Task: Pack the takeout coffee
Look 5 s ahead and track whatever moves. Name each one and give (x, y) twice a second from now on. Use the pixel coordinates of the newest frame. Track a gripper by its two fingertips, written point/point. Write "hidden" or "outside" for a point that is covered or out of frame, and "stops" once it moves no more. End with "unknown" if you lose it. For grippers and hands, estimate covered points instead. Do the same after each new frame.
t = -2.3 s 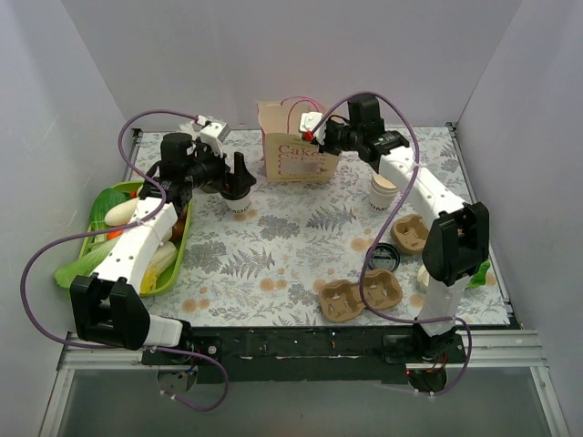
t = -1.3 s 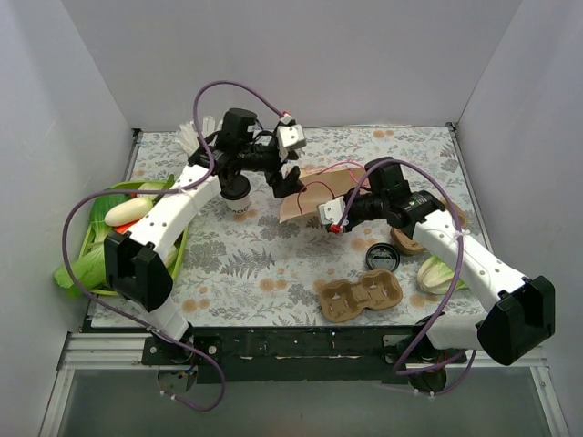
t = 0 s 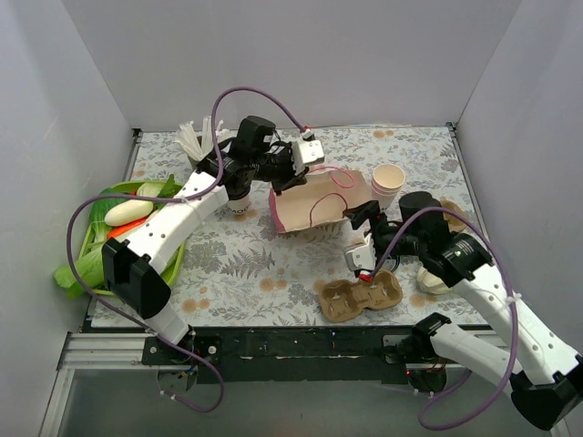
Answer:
paper bag with pink handles: (319, 204) (306, 222) (302, 223) (302, 220) (305, 218) (305, 218) (313, 214) stops
robot's left gripper: (307, 181)/(307, 182) (294, 198)/(295, 200) (298, 189)/(304, 203) (317, 180)/(324, 200) (328, 173)/(331, 184) (329, 177)/(330, 178) (326, 174)/(326, 176) (324, 178)/(324, 180) stops
robot's right gripper: (350, 245)/(343, 213) (373, 260)/(369, 226) (366, 282)/(359, 255) (362, 279)/(356, 252) (360, 277)/(354, 250) (360, 276)/(354, 250) (364, 281)/(356, 258) (369, 298)/(360, 280) (365, 298)/(356, 282) (363, 300)/(357, 285) (363, 303)/(358, 288)

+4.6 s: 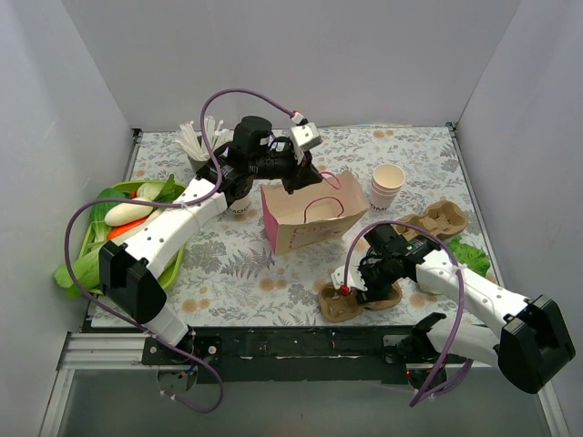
paper bag with pink handles: (312, 213) (312, 213) (312, 209) (309, 207) (309, 208) (309, 208) (308, 210) (306, 211) (306, 210) (305, 207) (300, 206)
brown cardboard cup carrier: (361, 296) (361, 296) (366, 289) (366, 258) (346, 181) (333, 158) (325, 185) (316, 212) (309, 220) (304, 217) (306, 211)
robot's left gripper: (323, 178)/(323, 179) (323, 178)/(323, 179) (320, 171)/(326, 184) (312, 158)/(326, 179) (320, 158)/(327, 167) (323, 155)/(324, 156) (319, 161)/(320, 162) (322, 166)/(322, 167) (321, 166)/(322, 167) (320, 166)/(320, 167) (315, 170)/(316, 171)
robot's right gripper: (364, 301)/(358, 286) (363, 301)/(358, 289) (368, 293)/(364, 281) (365, 254)/(363, 239) (352, 195)/(355, 179) (351, 143)/(359, 128) (332, 188)/(335, 173) (326, 220)/(325, 206) (314, 224)/(312, 211) (307, 220)/(305, 206) (313, 215)/(311, 202)

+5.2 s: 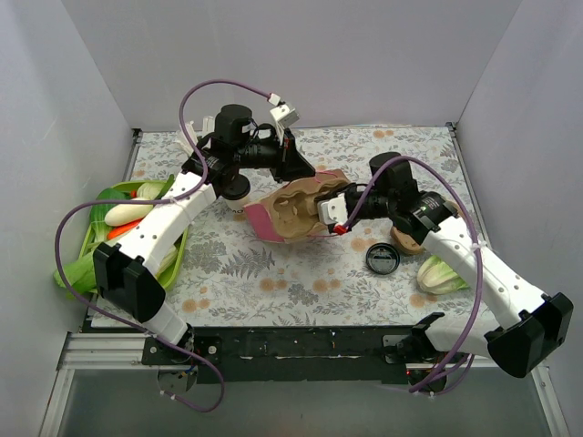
paper bag with pink handles: (299, 207) (291, 218) (283, 231) (276, 232) (264, 229) (261, 231) (261, 235) (262, 238) (258, 231) stops
brown cardboard cup carrier: (307, 209) (302, 221) (298, 233) (286, 229) (276, 233) (274, 235) (275, 237) (278, 237) (270, 230) stops
robot's left gripper: (315, 172)/(316, 173) (321, 179)/(321, 180) (318, 176)/(318, 179) (297, 129)/(310, 142) (241, 138)/(265, 145) (241, 186)/(262, 191) (275, 187)/(286, 191) (293, 165)/(304, 168) (247, 134)/(268, 154) (274, 172)/(288, 186) (275, 180)/(280, 186)
robot's right gripper: (317, 212)/(315, 199) (312, 222)/(308, 209) (314, 235)/(308, 221) (302, 229)/(296, 216) (291, 229)/(284, 218) (286, 230)/(278, 220) (291, 230)/(284, 218) (291, 238)/(285, 225) (283, 229)/(278, 216) stops

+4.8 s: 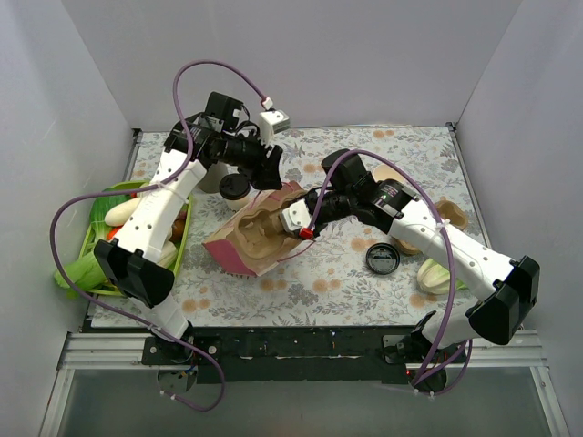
paper bag with pink handles: (257, 231) (257, 228) (259, 228) (264, 226) (282, 223) (298, 226) (292, 227) (291, 226) (291, 225) (293, 228) (295, 230)
brown cardboard cup carrier: (269, 229) (270, 228) (270, 226) (271, 227) (275, 227) (276, 227) (277, 232) (282, 222) (286, 213) (288, 220) (290, 226)
robot's left gripper: (274, 177)/(282, 186) (281, 184)/(282, 185) (287, 181)/(288, 182) (299, 186)/(299, 187) (306, 176)/(306, 177) (307, 174)/(307, 175) (304, 180)/(304, 182) (295, 159)/(303, 177) (274, 117)/(295, 139) (271, 125)/(292, 146) (230, 101)/(263, 114)
robot's right gripper: (284, 228)/(279, 215) (284, 230)/(279, 217) (284, 227)/(279, 214) (287, 228)/(281, 214) (287, 226)/(281, 213) (286, 226)/(280, 212) (287, 232)/(282, 218) (286, 228)/(282, 213) (292, 217)/(289, 204) (300, 223)/(295, 210) (295, 228)/(288, 217)

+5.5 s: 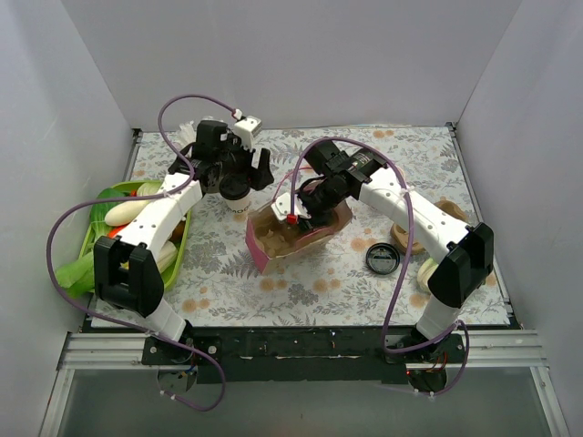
paper bag with pink handles: (297, 233) (295, 233) (292, 234) (290, 234) (287, 234) (283, 235) (292, 243) (299, 249) (300, 251) stops
brown cardboard cup carrier: (291, 233) (290, 234) (288, 236) (287, 237) (285, 239) (282, 240) (290, 249) (296, 256) (299, 260) (300, 260) (304, 260)
robot's left gripper: (253, 169)/(274, 180) (286, 196)/(293, 206) (296, 191)/(300, 194) (256, 139)/(281, 143) (232, 120)/(262, 124) (229, 117)/(260, 121) (229, 119)/(260, 123) (229, 120)/(260, 123) (230, 123)/(260, 127) (231, 124)/(261, 128) (234, 127)/(263, 134)
robot's right gripper: (300, 232)/(293, 221) (299, 240)/(293, 229) (296, 233)/(290, 221) (294, 239)/(289, 228) (286, 235)/(280, 224) (288, 240)/(281, 230) (300, 248)/(293, 238) (304, 257)/(298, 248) (307, 261)/(301, 252) (310, 262)/(300, 248) (311, 255)/(295, 228)

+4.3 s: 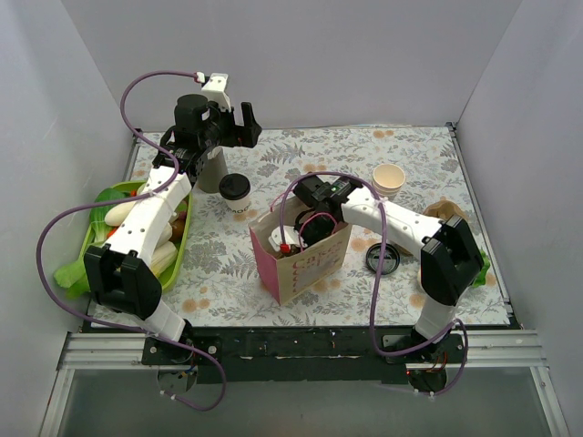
paper bag with pink handles: (300, 251) (304, 251) (305, 254) (308, 250) (308, 249) (311, 243) (314, 236) (306, 245) (312, 225) (317, 207) (318, 194)
brown cardboard cup carrier: (299, 260) (303, 260) (305, 260) (307, 258) (307, 258) (309, 251) (310, 245) hidden (313, 221) (314, 213) (315, 208)
robot's left gripper: (231, 124)/(261, 128) (233, 125)/(263, 129) (243, 137)/(268, 154) (268, 188)/(282, 201) (231, 148)/(260, 157) (220, 150)/(250, 156) (223, 154)/(252, 161) (227, 159)/(254, 166) (221, 157)/(249, 168) (226, 167)/(246, 188) (238, 158)/(247, 183)
robot's right gripper: (307, 262)/(301, 252) (314, 263)/(298, 237) (309, 237)/(297, 204) (320, 186)/(326, 150) (317, 212)/(308, 181) (305, 211)/(300, 199) (310, 198)/(310, 198) (324, 233)/(324, 233) (319, 190)/(319, 190) (328, 196)/(331, 174) (330, 172)/(338, 148)

